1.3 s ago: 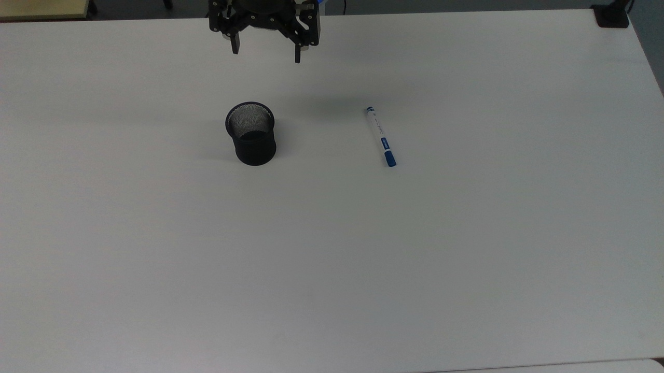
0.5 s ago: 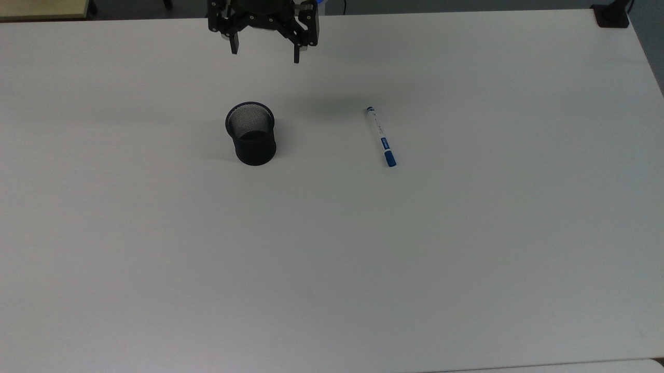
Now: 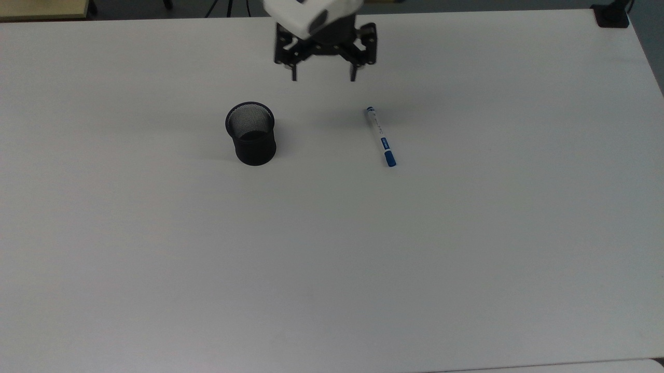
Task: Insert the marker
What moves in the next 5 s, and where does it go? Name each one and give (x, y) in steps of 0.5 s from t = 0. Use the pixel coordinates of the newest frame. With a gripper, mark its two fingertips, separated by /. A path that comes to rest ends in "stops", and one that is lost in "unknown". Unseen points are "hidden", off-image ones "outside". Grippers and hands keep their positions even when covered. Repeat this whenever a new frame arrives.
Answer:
blue and white marker: (381, 137) (381, 137) (381, 137) (381, 137) (382, 138) (357, 131) (296, 114) (250, 106) (250, 121) (252, 131) (255, 134)
gripper: (295, 76)/(350, 77) (356, 131)/(403, 127) (379, 150)/(411, 147) (381, 163)/(404, 161) (388, 164)/(397, 163) (367, 166)/(377, 166) (282, 142)/(293, 144) (225, 116)/(236, 119) (230, 129)/(240, 131) (228, 141)/(243, 144) (205, 120)/(258, 136)

